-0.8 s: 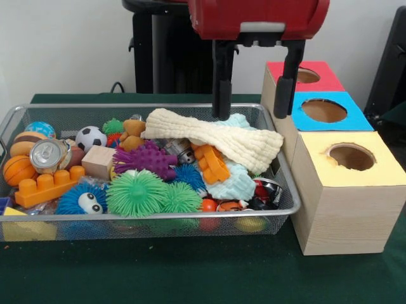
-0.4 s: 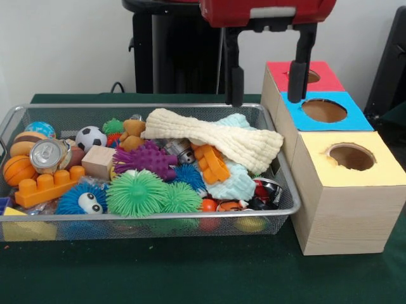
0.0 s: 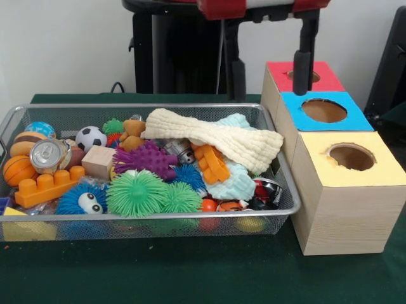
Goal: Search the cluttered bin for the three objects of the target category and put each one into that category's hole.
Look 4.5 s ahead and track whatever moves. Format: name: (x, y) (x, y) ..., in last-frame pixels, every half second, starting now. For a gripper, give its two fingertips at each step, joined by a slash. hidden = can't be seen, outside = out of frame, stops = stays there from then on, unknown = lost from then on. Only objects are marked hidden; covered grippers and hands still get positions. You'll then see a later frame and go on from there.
gripper: (283, 97)/(236, 103) (236, 129)/(191, 136) (219, 147)/(176, 153) (216, 174)/(169, 179) (228, 193)/(180, 197) (246, 204)/(200, 209) (259, 202)/(215, 207) (253, 169)/(208, 174) (204, 105)/(161, 108) (195, 65)/(154, 67)

